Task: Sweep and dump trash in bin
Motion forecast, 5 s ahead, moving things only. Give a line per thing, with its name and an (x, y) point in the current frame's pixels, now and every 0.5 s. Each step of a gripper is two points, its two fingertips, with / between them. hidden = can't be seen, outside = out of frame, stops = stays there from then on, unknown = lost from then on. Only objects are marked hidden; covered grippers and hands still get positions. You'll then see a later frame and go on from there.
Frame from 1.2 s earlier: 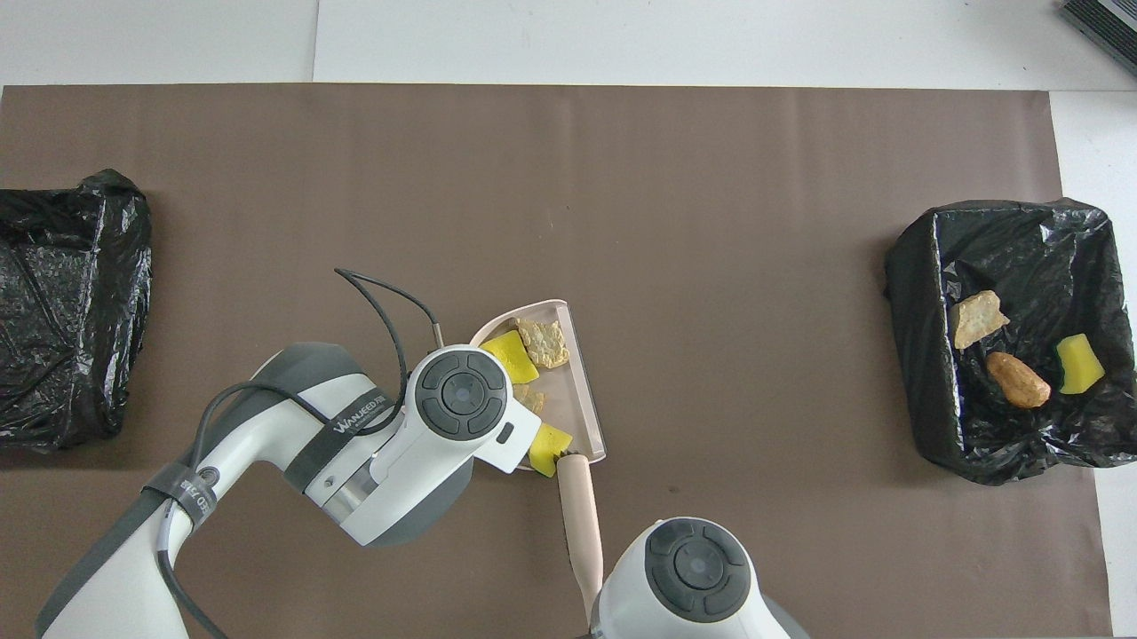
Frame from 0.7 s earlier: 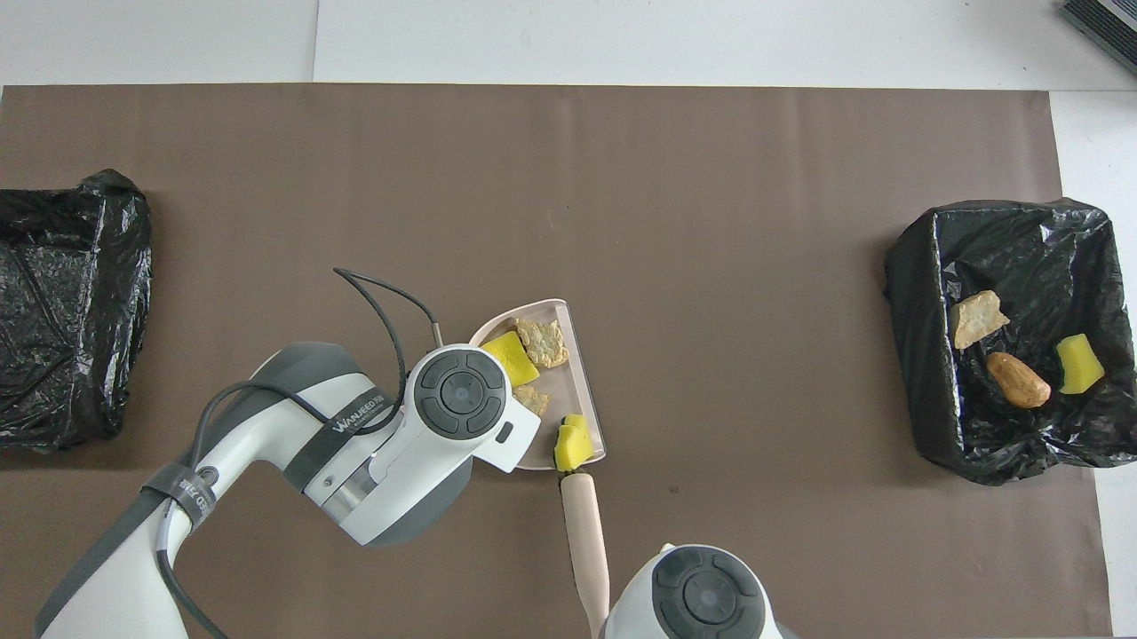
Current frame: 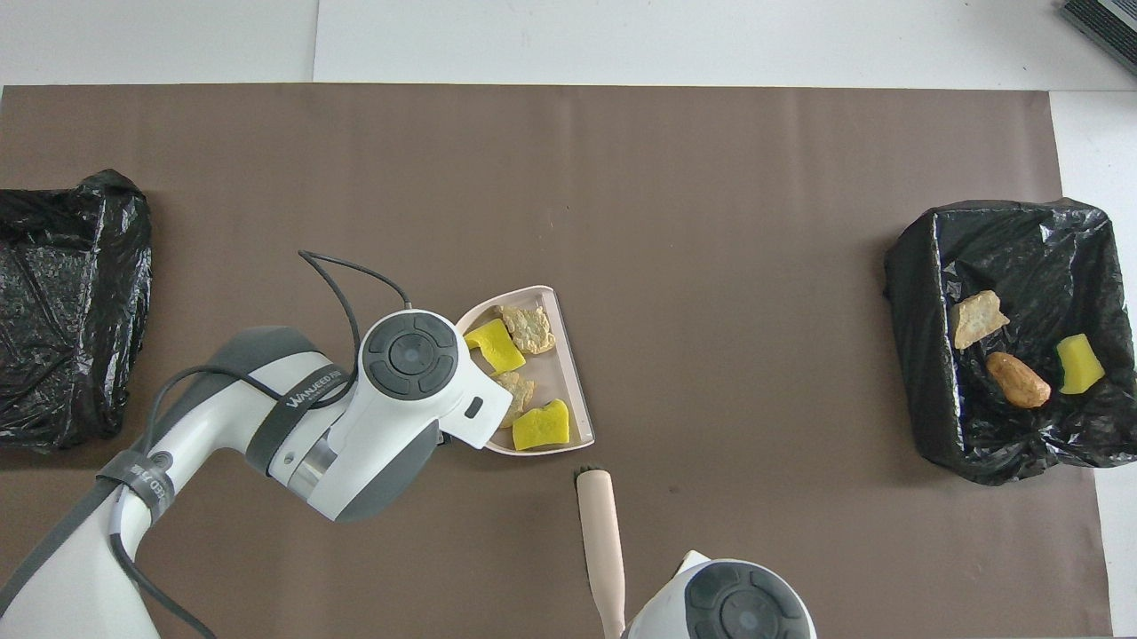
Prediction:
beige dustpan: (513, 376) (371, 328) (156, 284) (7, 270) hidden hidden hidden hidden (110, 270) (229, 259) (398, 253)
beige hand brush: (608, 582) (644, 557) (571, 563) (549, 563) (552, 534) (552, 520) stops
yellow sponge piece: (494, 344) (362, 293) (151, 254) (0, 247) hidden hidden (4, 296) (0, 305) hidden hidden hidden
yellow sponge chunk: (542, 424) (409, 387) (209, 344) (30, 337) hidden hidden (21, 375) (21, 375) (21, 375) hidden hidden
tan bread scrap: (528, 327) (402, 272) (184, 225) (4, 215) hidden hidden (35, 238) (35, 238) hidden hidden (35, 238)
pale bread scrap: (512, 396) (375, 354) (166, 316) (0, 311) hidden hidden (18, 335) (18, 335) (18, 335) hidden hidden
robot's left gripper: (435, 404)/(431, 382) (302, 359)/(298, 333) (63, 332)/(54, 305) outside outside outside outside outside outside (154, 317)/(136, 296) (352, 324)/(330, 312)
robot's right gripper: outside outside outside (564, 637)/outside (569, 593)/(549, 593) (563, 595)/(544, 597) (566, 595)/(546, 596) (583, 587)/(532, 592) (603, 530)/(534, 532) (689, 407)/(618, 402) (814, 328)/(738, 313)

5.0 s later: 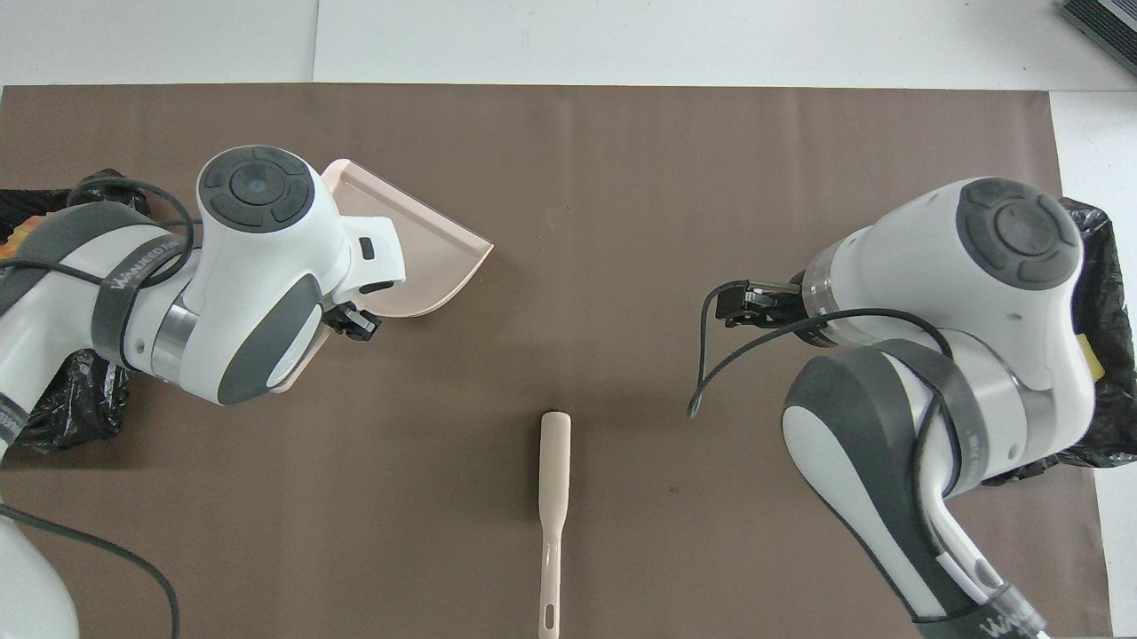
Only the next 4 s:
beige dustpan: (387, 252) (512, 266) (565, 265) stops
robot's left gripper: (338, 324)/(317, 310) (486, 326)/(462, 320) (574, 314)/(551, 313) (575, 309)/(546, 308) (553, 300)/(485, 299) (432, 315)/(350, 314) (228, 327)/(131, 323) (97, 348)/outside (76, 337)/outside
robot's right gripper: (806, 332)/(730, 318) (944, 314)/(852, 302) outside/(1091, 325) outside/(1063, 349) outside/(1061, 352) outside/(1051, 355) outside/(1053, 355) outside/(1056, 348) outside/(1064, 346)

